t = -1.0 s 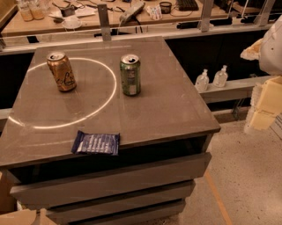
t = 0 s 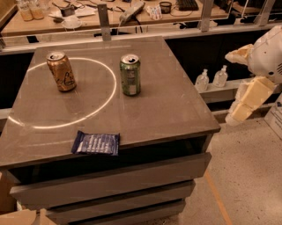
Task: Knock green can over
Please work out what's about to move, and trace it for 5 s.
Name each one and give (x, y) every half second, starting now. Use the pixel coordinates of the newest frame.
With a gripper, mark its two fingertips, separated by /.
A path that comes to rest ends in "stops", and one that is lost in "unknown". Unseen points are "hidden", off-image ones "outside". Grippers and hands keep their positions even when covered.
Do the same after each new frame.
green soda can: (131, 76) (131, 76) (131, 76) (131, 76) (131, 76) (131, 76) (131, 76) (131, 75) (130, 73) (129, 58) (127, 44)
robot gripper: (226, 57)/(228, 121) (211, 60)/(210, 117) (201, 59)/(199, 113) (192, 60)/(186, 112) (178, 61)/(168, 109) (161, 62)/(147, 105) (147, 60)/(133, 97) (135, 59)/(123, 88) (125, 61)/(119, 79) (121, 47)/(119, 69) (117, 33)/(118, 59)

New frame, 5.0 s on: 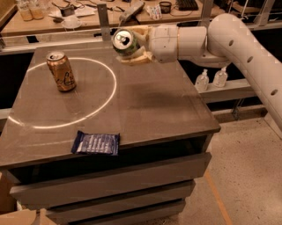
green soda can: (127, 44) (126, 47) (125, 53) (125, 55) (119, 56) (115, 63) (119, 72) (124, 78) (124, 82) (124, 85) (126, 89)
robot gripper: (117, 33)/(118, 59) (114, 38)/(122, 65) (111, 46)/(126, 71) (111, 48)/(128, 72) (104, 51)/(123, 73) (99, 59)/(122, 79) (103, 69)/(130, 85) (108, 78)/(133, 91) (109, 84)/(133, 96) (103, 80)/(138, 95) (90, 62)/(151, 88)

